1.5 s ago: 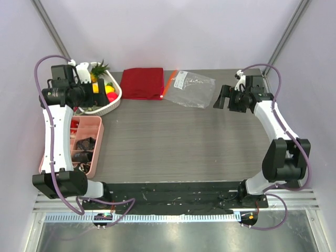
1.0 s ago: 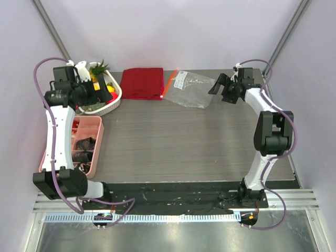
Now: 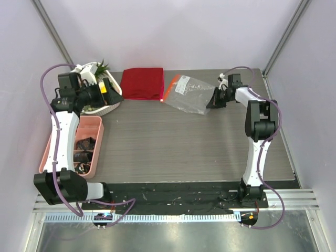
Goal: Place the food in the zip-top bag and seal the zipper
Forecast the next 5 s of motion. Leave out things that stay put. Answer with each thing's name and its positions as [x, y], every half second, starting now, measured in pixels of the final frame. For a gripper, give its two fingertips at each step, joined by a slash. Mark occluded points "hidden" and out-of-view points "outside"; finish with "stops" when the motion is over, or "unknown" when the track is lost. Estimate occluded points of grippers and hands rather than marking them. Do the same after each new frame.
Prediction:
clear zip-top bag with orange zipper: [190, 94] [194, 112] [199, 129] [199, 129] [199, 129] [199, 126] [197, 111] [183, 102] [176, 110] [172, 114] [171, 117]
robot's left gripper: [109, 100]/[123, 98] [137, 120]/[147, 118] [118, 111]/[130, 107] [104, 112]/[118, 105] [103, 113]/[118, 106] [104, 115]/[119, 108] [107, 111]/[119, 103] [132, 102]/[147, 100] [153, 109]/[164, 108] [152, 108]/[152, 108] [163, 115]/[164, 115]
robot's right gripper: [207, 108]/[207, 108] [221, 127]/[223, 126] [216, 103]/[225, 96] [179, 142]/[184, 133] [182, 144]/[185, 138] [185, 141]/[185, 141] [189, 106]/[189, 106] [179, 99]/[179, 99] [170, 104]/[170, 104] [175, 106]/[175, 106] [176, 105]/[181, 104]

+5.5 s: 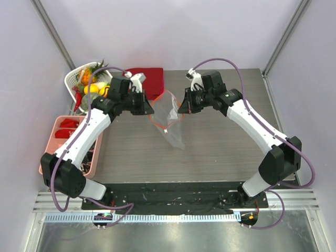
robot's left gripper: [153, 111]/[154, 111] [141, 113]/[153, 112] [94, 98]/[109, 98] [80, 108]/[88, 110] [80, 111]/[85, 114] [78, 110]/[83, 114] [79, 112]/[84, 116] [81, 110]/[86, 112] [83, 111]/[84, 111] [84, 100]/[85, 101] [90, 98]/[90, 98]
robot's right gripper: [180, 111]/[180, 111] [189, 111]/[189, 111] [185, 108]/[185, 108] [184, 109]/[184, 109] [184, 109]/[184, 109] [184, 110]/[184, 110] stops

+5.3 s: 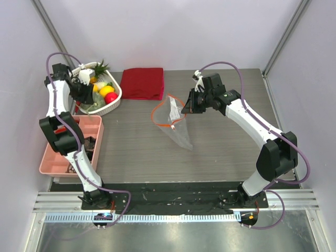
robot's left gripper: [89, 101]/[94, 103] [87, 103]/[94, 106] [88, 112]/[92, 114] [90, 115]/[93, 116] [91, 114]/[91, 114] [90, 98]/[90, 98] [98, 105]/[98, 105] [95, 110]/[98, 110] [91, 114]/[94, 114] [89, 116]/[95, 116] [91, 117]/[96, 118]

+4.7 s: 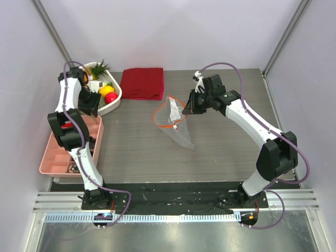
clear zip-top bag with orange zipper: [174, 121] [174, 121] [174, 121] [173, 120] [174, 119] [174, 119] [191, 120] [194, 116] [172, 116] [160, 124] [160, 123]
green netted melon: [93, 101] [93, 101] [92, 94] [108, 69] [153, 74] [166, 100] [160, 107] [166, 112] [160, 98] [165, 91] [180, 101]
robot's left gripper: [91, 116]/[97, 116] [93, 119]/[94, 119] [90, 101]/[90, 101] [104, 82]/[105, 82] [148, 80]/[148, 80] [165, 106]/[165, 106] [159, 114]/[159, 114] [161, 123]/[161, 123] [157, 107]/[157, 107] [165, 101]/[165, 101] [181, 106]/[181, 106]
robot's right gripper: [184, 113]/[184, 113] [184, 113]/[184, 113] [185, 112]/[185, 112] [182, 111]/[182, 111] [178, 107]/[178, 107] [175, 105]/[175, 105] [180, 108]/[180, 108] [178, 105]/[178, 105] [172, 97]/[172, 97] [171, 110]/[171, 110] [171, 107]/[171, 107]

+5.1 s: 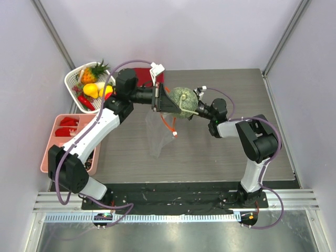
clear zip-top bag with orange zipper: [160, 123] [157, 125] [156, 121] [156, 120] [157, 120] [160, 121] [172, 126] stops
green netted melon: [183, 102] [163, 97] [158, 101] [158, 105] [156, 129] [165, 131] [179, 133] stops
robot's left gripper: [181, 110]/[181, 110] [158, 108]/[158, 108] [152, 115]/[152, 115] [153, 116]/[155, 118] [141, 109]/[147, 110] [111, 96]/[127, 97] [80, 79]/[98, 78] [79, 72]/[93, 74] [75, 74]/[89, 77] [76, 70]/[86, 71] [83, 72]/[83, 72]

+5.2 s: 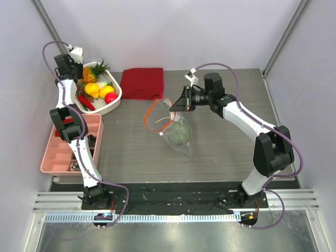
clear zip-top bag with orange zipper: [172, 125] [172, 125] [170, 125] [157, 119] [150, 118] [158, 124] [162, 128] [164, 130] [164, 130] [167, 129] [171, 128]
green netted melon: [179, 133] [179, 133] [178, 132] [162, 126] [151, 125] [159, 134] [163, 139] [163, 140] [163, 139] [168, 137] [175, 137]
green onion: [79, 83] [74, 74] [87, 70] [107, 67] [130, 80] [153, 99] [164, 112] [165, 122] [164, 126] [168, 128] [175, 131]
robot's left gripper: [82, 70]/[82, 71] [71, 52]/[72, 52] [73, 43]/[73, 43] [99, 46]/[99, 47] [132, 65]/[133, 65] [154, 82]/[155, 82] [161, 92]/[161, 92] [164, 98]/[165, 98] [162, 97]/[163, 97] [167, 112]/[167, 113] [171, 117]/[171, 118]
robot's right gripper: [170, 110]/[170, 110] [170, 110]/[170, 110] [170, 110]/[170, 110] [161, 101]/[161, 101] [162, 113]/[162, 113] [169, 114]/[169, 114] [171, 114]/[171, 114] [171, 114]/[171, 114] [171, 114]/[171, 114] [171, 112]/[171, 112] [171, 109]/[171, 109]

